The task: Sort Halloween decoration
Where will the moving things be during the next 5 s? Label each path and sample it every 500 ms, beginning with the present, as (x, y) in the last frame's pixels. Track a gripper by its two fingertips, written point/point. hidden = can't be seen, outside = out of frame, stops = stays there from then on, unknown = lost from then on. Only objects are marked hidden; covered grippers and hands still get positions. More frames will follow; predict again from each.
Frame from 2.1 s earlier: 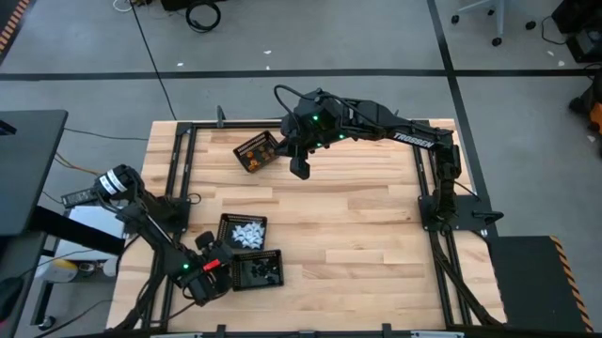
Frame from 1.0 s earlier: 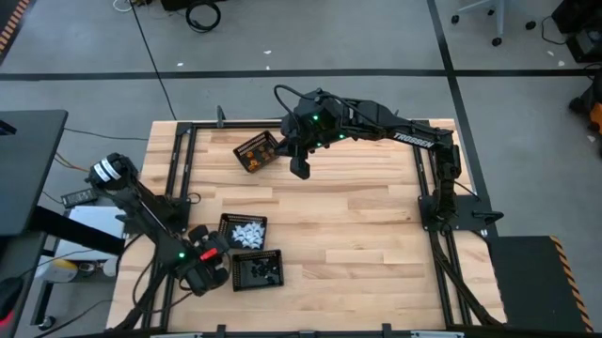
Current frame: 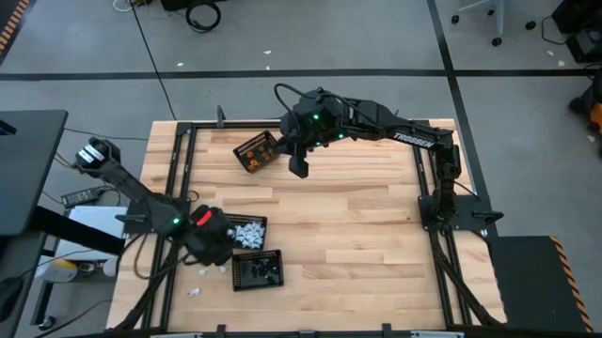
robot's left gripper: (229, 234)/(230, 236) (232, 228)/(236, 235) (223, 257)/(223, 266) (223, 261)/(223, 272) (224, 261)/(221, 271) (224, 262)/(221, 271) stops

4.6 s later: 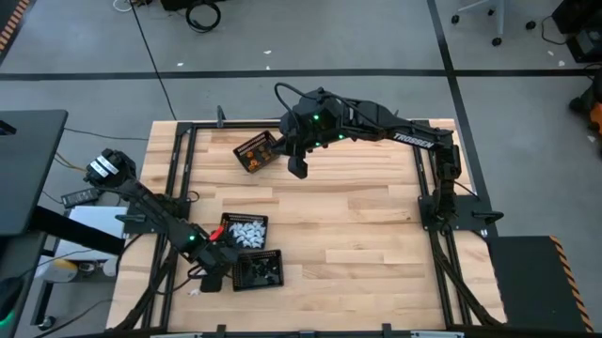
white ghost decoration: hidden hidden hidden hidden hidden hidden hidden (221, 261) (229, 238) hidden hidden
robot's left gripper: (229, 264)/(227, 273) (228, 264)/(225, 273) (226, 264)/(223, 272) (225, 263)/(221, 271) (223, 266)/(223, 268) (225, 266)/(225, 267) (224, 269)/(224, 269) (221, 266)/(221, 266) (224, 242)/(224, 242) (238, 229)/(238, 229) (243, 228)/(244, 231)

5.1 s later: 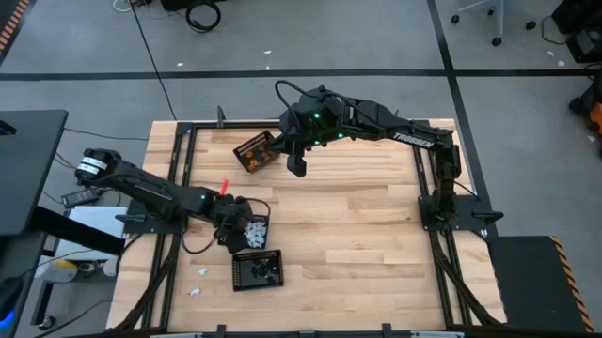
robot's left gripper: (243, 228)/(245, 233) (227, 257)/(226, 263) (203, 271)/(205, 280) (203, 265)/(207, 278) (203, 269)/(206, 277) (208, 269)/(209, 273) (212, 263)/(214, 267) (214, 265)/(216, 268) (215, 265)/(217, 267) (233, 237)/(236, 240) (246, 227)/(248, 229)

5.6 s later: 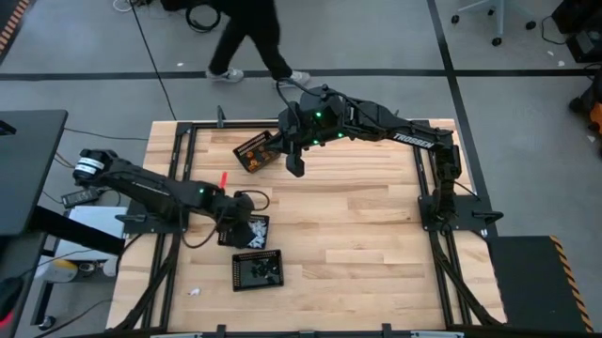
robot's left gripper: (245, 228)/(250, 234) (228, 262)/(229, 271) (200, 284)/(201, 294) (192, 288)/(194, 298) (193, 288)/(195, 297) (198, 287)/(199, 290) (205, 283)/(205, 284) (215, 276)/(215, 277) (217, 268)/(217, 269) (219, 260)/(219, 261) (218, 259)/(220, 266)
robot's right gripper: (265, 148)/(266, 145) (266, 149)/(267, 146) (267, 148)/(267, 144) (267, 147)/(267, 144) (267, 147)/(267, 144) (267, 146)/(267, 143) (276, 139)/(277, 136) stops

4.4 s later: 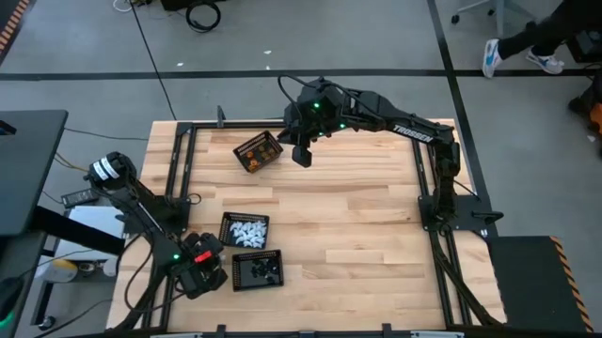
robot's left gripper: (219, 261)/(220, 262) (217, 259)/(219, 264) (223, 256)/(222, 266) (227, 256)/(222, 265) (227, 260)/(226, 265) (229, 264)/(229, 265) (222, 261)/(222, 261) (221, 263)/(220, 265) (221, 261)/(219, 271) (226, 259)/(226, 273) (226, 261)/(227, 268)
robot's right gripper: (278, 142)/(278, 138) (278, 142)/(278, 139) (277, 143)/(278, 140) (274, 148)/(275, 145) stops

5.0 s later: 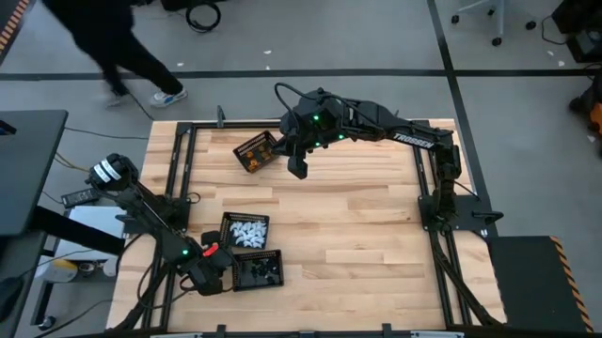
white ghost decoration: hidden hidden hidden (222, 264) hidden hidden (251, 232) stops
robot's left gripper: (226, 261)/(227, 268) (226, 265)/(226, 268) (223, 266)/(224, 269) (220, 266)/(221, 269) (234, 238)/(235, 241) (244, 229)/(245, 232) (251, 226)/(255, 234) (254, 195)/(257, 200) (234, 169)/(238, 171) (215, 153)/(217, 155) (212, 151)/(214, 153)
robot's right gripper: (272, 152)/(272, 149) (271, 152)/(272, 149) (271, 152)/(272, 149) (271, 152)/(272, 149) (271, 152)/(271, 149) (271, 152)/(272, 149) (284, 156)/(283, 153) (281, 152)/(281, 151) (304, 145)/(304, 145) (337, 142)/(337, 142) (373, 138)/(373, 138)

